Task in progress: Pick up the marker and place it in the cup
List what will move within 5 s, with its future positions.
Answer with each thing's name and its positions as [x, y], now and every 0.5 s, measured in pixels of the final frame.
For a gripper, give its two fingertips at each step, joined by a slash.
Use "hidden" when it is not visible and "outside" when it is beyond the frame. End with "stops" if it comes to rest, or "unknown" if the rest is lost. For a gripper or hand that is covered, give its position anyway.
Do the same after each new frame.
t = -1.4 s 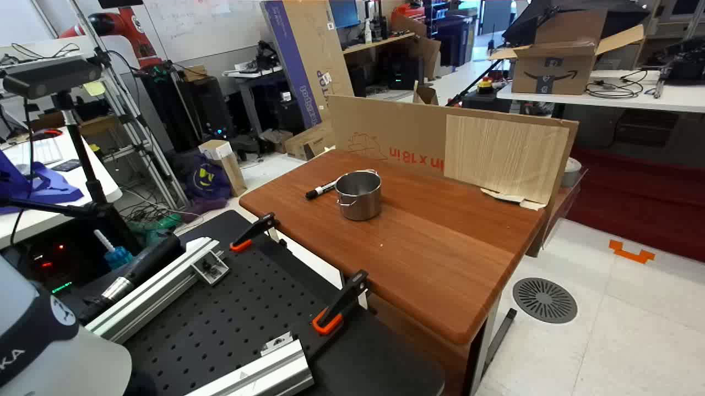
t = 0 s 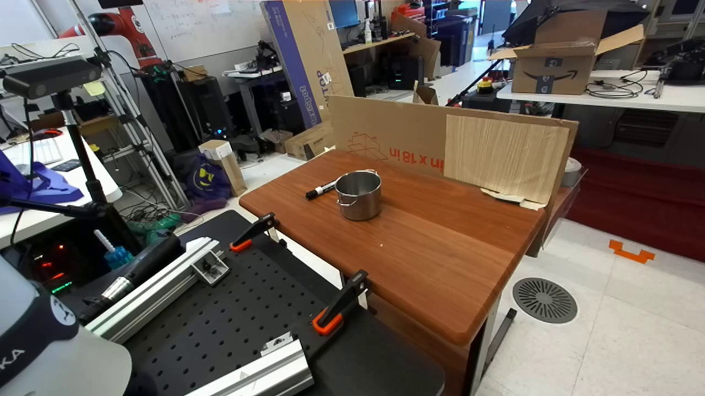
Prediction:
gripper: outside outside outside [346, 34]/[302, 38] [345, 69]/[307, 71] [340, 108]/[306, 106] [338, 138]/[308, 133] [341, 159]/[314, 151] [346, 169]/[322, 162] [352, 179]/[329, 173] [352, 182]/[340, 179]

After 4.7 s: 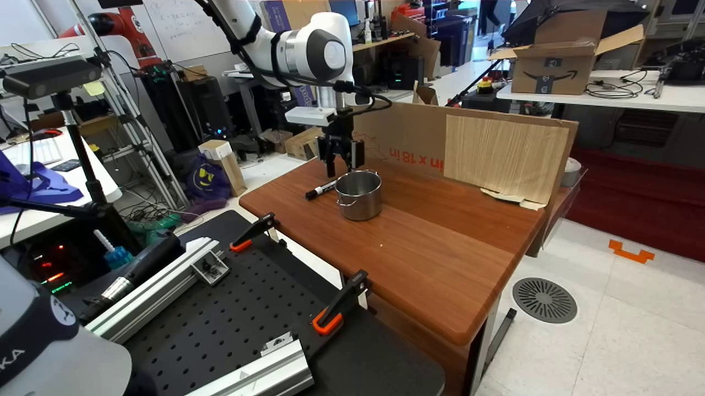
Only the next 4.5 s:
black and white marker: [328, 187] [329, 186] [334, 173] [345, 153] [356, 142] [361, 145] [362, 154] [361, 164] [361, 174] [363, 183]
gripper: [353, 181]/[333, 176] [350, 181]/[342, 179] [349, 169]/[344, 168] [366, 134]/[360, 134] [377, 121]/[371, 121] [383, 125]/[377, 125] [377, 136]/[371, 136] [378, 143]/[373, 143] [381, 155]/[376, 155] [384, 163]/[373, 163]

